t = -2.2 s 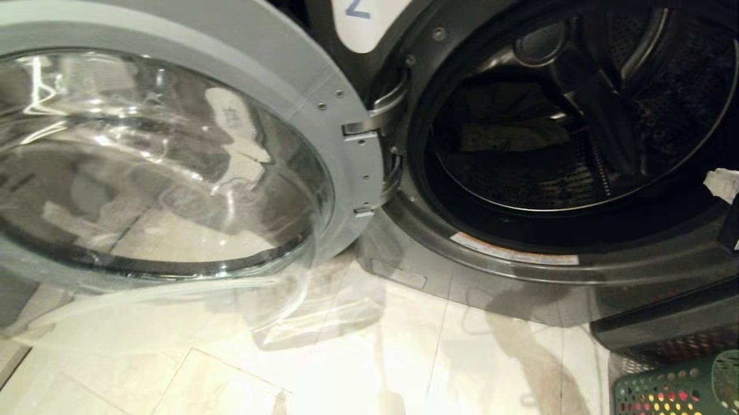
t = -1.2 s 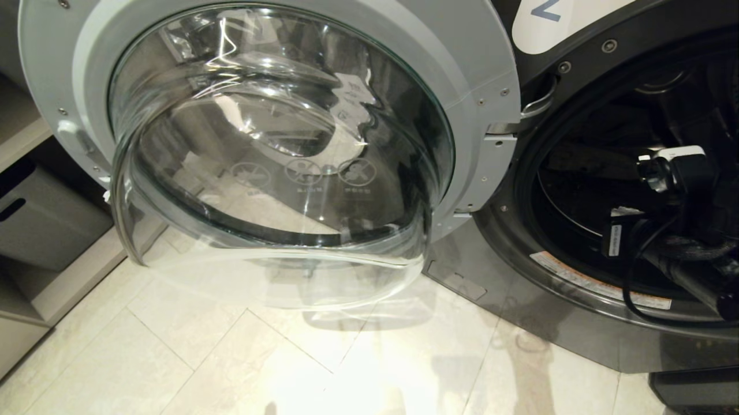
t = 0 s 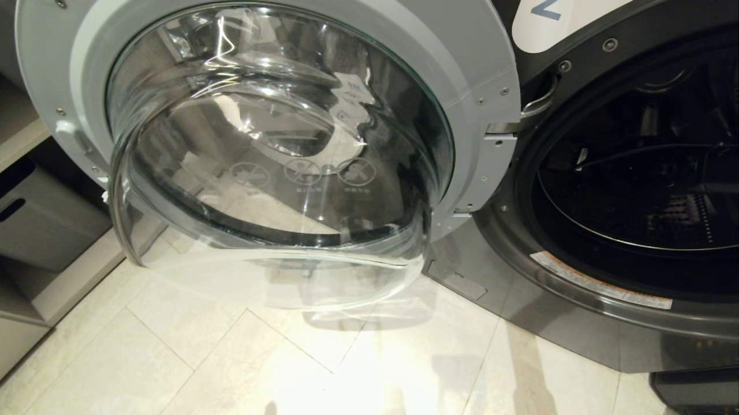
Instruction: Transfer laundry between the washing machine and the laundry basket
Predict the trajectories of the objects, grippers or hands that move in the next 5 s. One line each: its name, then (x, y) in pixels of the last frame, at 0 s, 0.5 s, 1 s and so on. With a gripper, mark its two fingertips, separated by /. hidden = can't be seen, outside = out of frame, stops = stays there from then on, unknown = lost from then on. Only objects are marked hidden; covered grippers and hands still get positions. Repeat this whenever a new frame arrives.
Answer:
round glass washer door: (271, 124) (271, 124) (271, 124) (271, 124) (271, 124) (271, 126) (261, 152) (254, 173) stops
right gripper: (580, 149)/(577, 156) (584, 146)/(581, 159) (589, 144)/(584, 161) (595, 144)/(590, 161) (602, 144)/(598, 161) (610, 147)/(605, 164) (614, 187)/(609, 204) (618, 219)/(612, 235) (614, 212)/(609, 229) (598, 207)/(593, 224) (587, 209)/(584, 222)

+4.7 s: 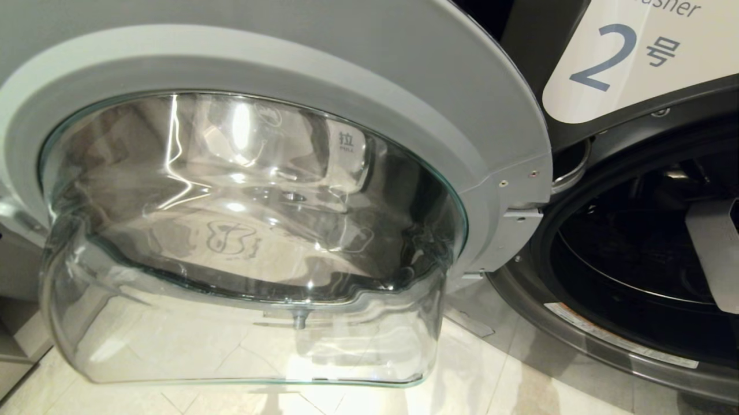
gray-green denim garment: hidden hidden hidden (600, 226) (605, 233) (613, 243) (629, 259) (651, 278) (657, 284) (664, 291) (666, 301)
right gripper: (587, 207)/(583, 224) (587, 210)/(584, 221) (591, 209)/(589, 217) (598, 211)/(596, 218) (607, 217)/(604, 224) (613, 231)/(611, 238) (627, 253)/(625, 260) (650, 291)/(647, 298) (694, 311)/(691, 318) (734, 330)/(732, 337) outside

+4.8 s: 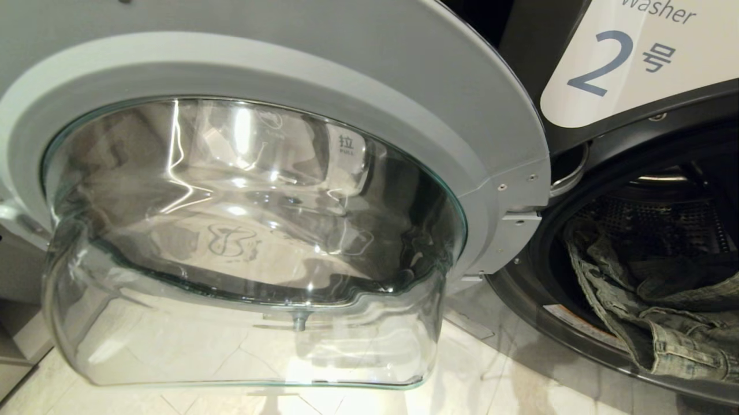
gray-green denim garment: (667, 302) (663, 300) (657, 297) (649, 285) (628, 277) (620, 295) (628, 324) (628, 290) (639, 265) (653, 248) (614, 271)
round glass washer door: (255, 178) (261, 167) (268, 144) (248, 141) (154, 182) (53, 266) (12, 357) (6, 376) stops
right gripper: outside outside outside outside outside outside outside outside outside (710, 231)/(708, 239) (711, 235)/(694, 244)

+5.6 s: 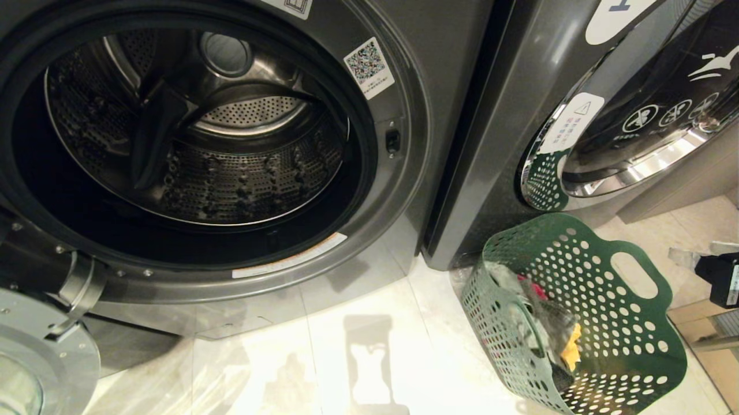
gray-green denim garment: (535, 323) (536, 323) (536, 323) (536, 323) (536, 323) (535, 324) (530, 332) (524, 346) (522, 360) (521, 367) (550, 381)
round glass washer door: (6, 377) (6, 377) (6, 377) (6, 377) (6, 377) (6, 377) (8, 374) (12, 367) (15, 356) (19, 349) (43, 321)
right gripper: (711, 243)/(669, 254) (724, 254)/(665, 264) (734, 288)/(693, 295) outside outside outside outside outside outside outside outside

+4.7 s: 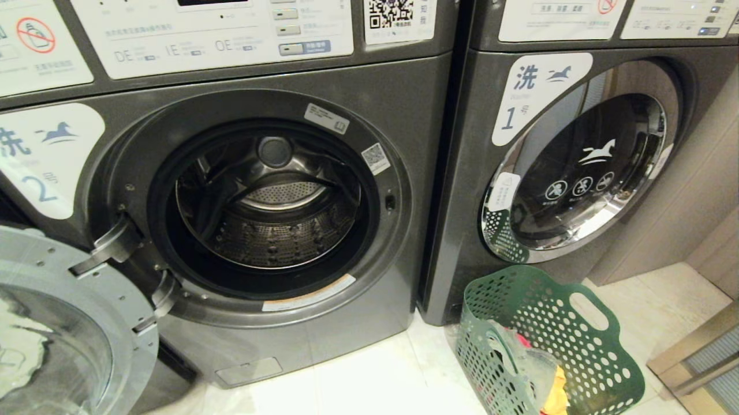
gray-green denim garment: (523, 368) (573, 392) (594, 397) (598, 389) (596, 379) stops
round glass washer door: (21, 347) (62, 297) (98, 262) (127, 231) (139, 214) (141, 211) (141, 211) (140, 209) (140, 210) (141, 230) (208, 257)
left gripper: outside outside outside outside outside outside outside (55, 92)/(51, 99) (67, 108)/(62, 115) (64, 106)/(60, 113) (152, 110)/(149, 118)

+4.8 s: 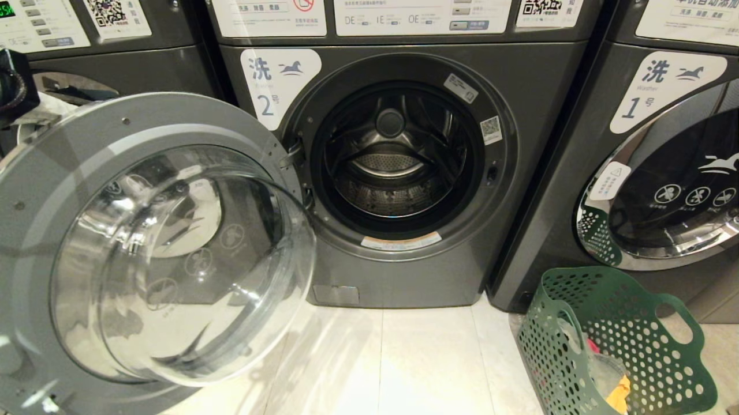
round glass washer door: (144, 256) (304, 259) (401, 194) (400, 171) (400, 160) (400, 160) (400, 160) (399, 160) (398, 161) (394, 158) (391, 157)
left gripper: (88, 110)/(84, 116) (249, 111)/(247, 121) (433, 114)/(431, 122) (376, 64)/(374, 73) (368, 69)/(365, 77) (353, 68)/(351, 77) outside outside outside outside outside
right gripper: outside outside outside outside outside (533, 202)/(532, 207) (522, 192)/(521, 198) (507, 180)/(505, 186) (494, 176)/(492, 182) (495, 182)/(494, 188) (506, 209)/(505, 216)

